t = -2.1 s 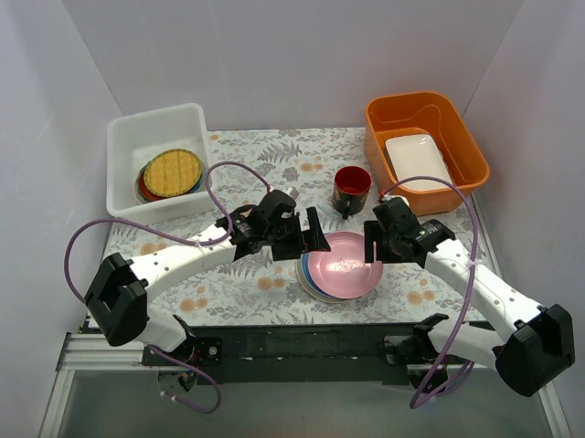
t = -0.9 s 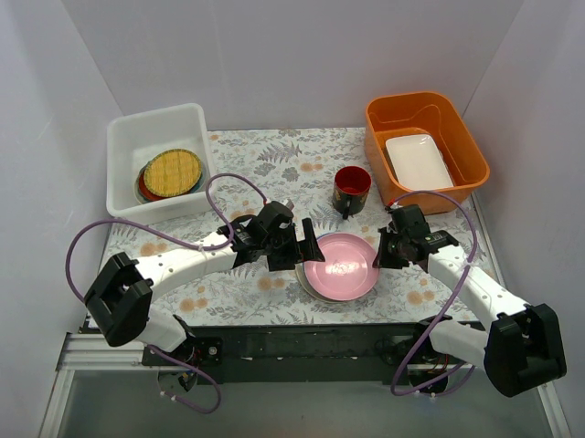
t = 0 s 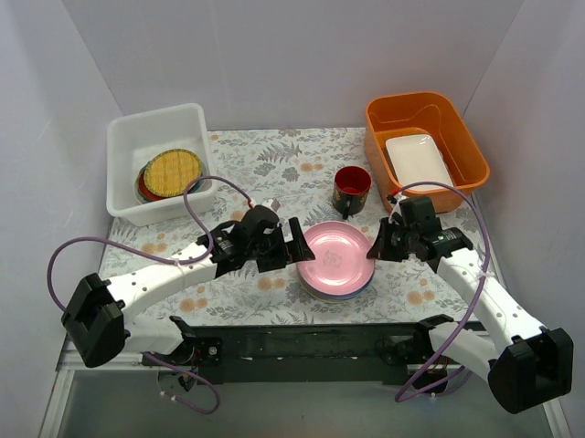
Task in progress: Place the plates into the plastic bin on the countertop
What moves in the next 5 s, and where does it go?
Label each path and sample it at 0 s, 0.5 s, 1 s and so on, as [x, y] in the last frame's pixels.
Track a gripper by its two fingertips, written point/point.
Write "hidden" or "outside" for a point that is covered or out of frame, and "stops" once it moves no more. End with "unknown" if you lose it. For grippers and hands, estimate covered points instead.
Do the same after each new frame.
pink plate: [335, 258] [330, 258] [328, 257] [321, 256] [307, 252] [283, 227] [251, 195] [210, 167] [179, 166] [170, 159] [163, 158]
robot's left gripper: [285, 264]/[314, 256] [290, 262]/[313, 254] [302, 258]/[306, 256] [294, 260]/[298, 259] [284, 256]/[288, 254] [260, 229]/[263, 227] [230, 203]/[233, 200] [191, 179]/[193, 175] [162, 181]/[164, 177] [155, 177]/[156, 172] [149, 175]/[150, 171]
robot's right gripper: [369, 255]/[369, 255] [360, 255]/[360, 255] [358, 255]/[358, 255] [345, 251]/[361, 253] [340, 250]/[364, 252] [311, 262]/[335, 259] [284, 279]/[309, 271] [273, 279]/[297, 270] stops

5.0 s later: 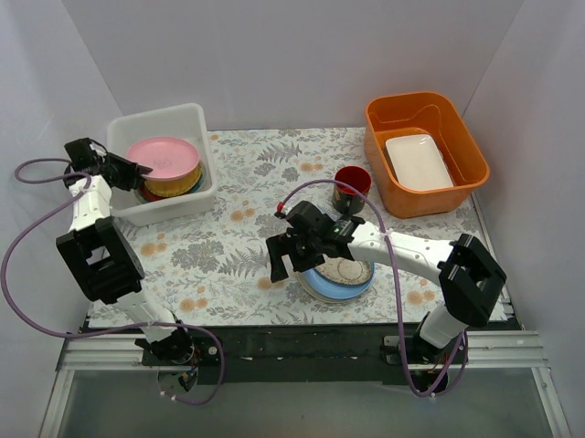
robot's left gripper: [149, 174]/[150, 170] [151, 174]/[152, 170] [154, 181]/[166, 156] [133, 178]/[151, 152] [138, 172]/[157, 146] [208, 174]/[232, 155] [272, 213]/[300, 201] [305, 250]/[335, 240] [303, 267]/[330, 254] [307, 268]/[332, 252] [311, 269]/[336, 253]
robot's right gripper: [272, 279]/[297, 270] [275, 279]/[300, 270] [278, 279]/[303, 270] [277, 278]/[302, 269] [279, 278]/[303, 269] [295, 275]/[321, 268] [333, 269]/[358, 269] [337, 267]/[362, 268] [341, 264]/[367, 265] [340, 256]/[367, 256] [340, 255]/[366, 256]

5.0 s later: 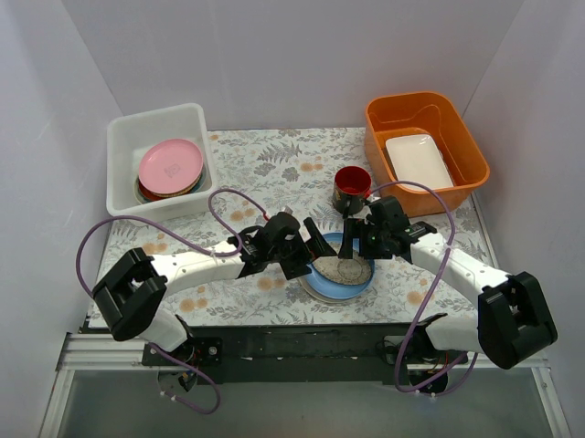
small speckled plate: [342, 264] [339, 263] [334, 261] [333, 261] [332, 259] [329, 259] [326, 260] [324, 260] [321, 261] [311, 269] [307, 270]
robot's left gripper: [311, 270]/[336, 253] [306, 273]/[330, 256] [307, 272]/[331, 254] [304, 272]/[327, 254] [297, 272]/[320, 254] [295, 271]/[319, 253] [295, 272]/[318, 256] [314, 254]/[316, 252] [313, 255]/[316, 253] [298, 266]/[301, 264] [298, 265]/[301, 263]
robot's right gripper: [340, 255]/[366, 255] [347, 264]/[365, 264] [356, 265]/[356, 265] [355, 266]/[355, 266] [358, 265]/[358, 265] [352, 263]/[352, 263] [345, 263]/[345, 263] [343, 269]/[343, 269] [342, 270]/[343, 270] [329, 264]/[349, 260] [330, 262]/[350, 259]

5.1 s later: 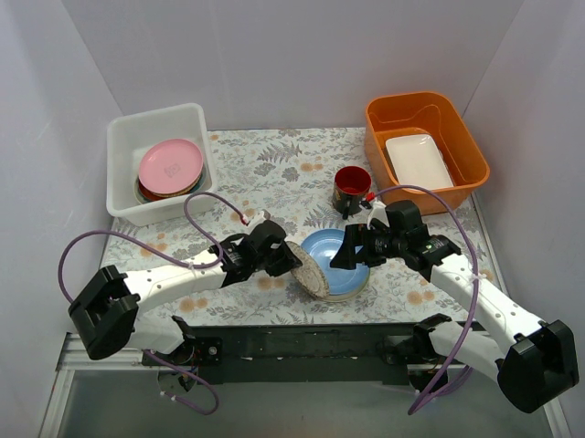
small speckled plate: [307, 269] [278, 229] [237, 194] [196, 159] [173, 152] [168, 149] [170, 157] [170, 165] [169, 169] stops
robot's left gripper: [297, 263]/[300, 261] [269, 224]/[272, 222] [234, 175]/[236, 173] [189, 158]/[190, 156] [164, 149]/[165, 147] [161, 149]/[162, 146] [165, 160]/[166, 158] [163, 165]/[164, 162] [142, 167]/[156, 141] [135, 155]/[154, 130] [178, 166]/[201, 145]
robot's right gripper: [331, 263]/[351, 259] [331, 264]/[351, 261] [330, 268]/[350, 265] [328, 268]/[347, 265] [325, 270]/[345, 267] stops

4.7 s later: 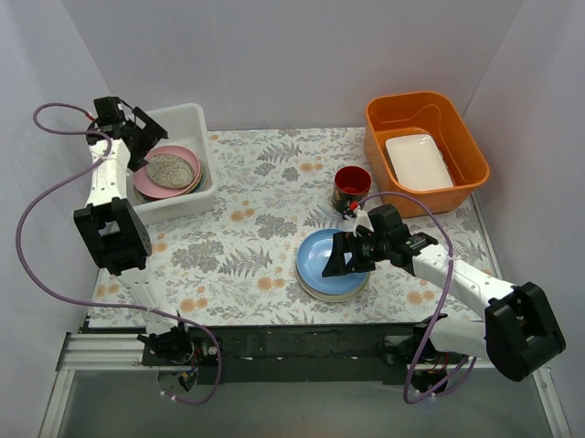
blue plate: [333, 262] [333, 262] [333, 262] [333, 262] [333, 262] [332, 264] [328, 271] [326, 262] stops
robot's left gripper: [148, 162]/[167, 138] [206, 170]/[231, 151] [262, 211]/[290, 199] [282, 251]/[312, 240] [281, 251]/[310, 240] [275, 256]/[304, 245] [273, 257]/[302, 245] [278, 257]/[307, 247] [279, 259]/[306, 249] [297, 259]/[301, 258] [295, 266]/[299, 264]
robot's right gripper: [323, 273]/[342, 270] [328, 272]/[350, 270] [341, 269]/[366, 268] [351, 264]/[379, 265] [356, 268]/[376, 270] [359, 272]/[362, 272] [361, 271]/[361, 271] [359, 261]/[359, 261] [355, 254]/[355, 254] [354, 254]/[354, 254] [352, 260]/[352, 260]

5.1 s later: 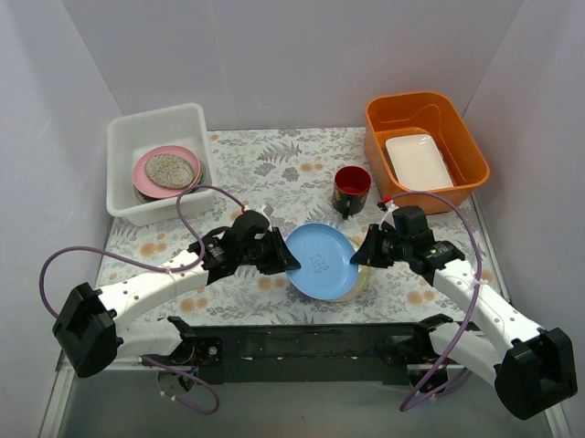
blue plate: [321, 261] [319, 265] [315, 264] [312, 261] [284, 224] [254, 178] [210, 155] [179, 142] [173, 145] [172, 165] [170, 166]
robot's left gripper: [295, 266]/[299, 265] [296, 271]/[300, 270] [290, 273]/[294, 271] [287, 265]/[291, 264] [260, 231]/[264, 229] [232, 188]/[235, 185] [191, 171]/[193, 167] [162, 161]/[164, 157] [159, 161]/[161, 157] [157, 188]/[165, 170] [142, 194]/[157, 167]
robot's right gripper: [351, 260]/[352, 260] [343, 258]/[365, 261] [342, 258]/[366, 260] [344, 259]/[368, 262] [343, 259]/[367, 262] [342, 261]/[365, 264] [341, 262]/[365, 265] stops

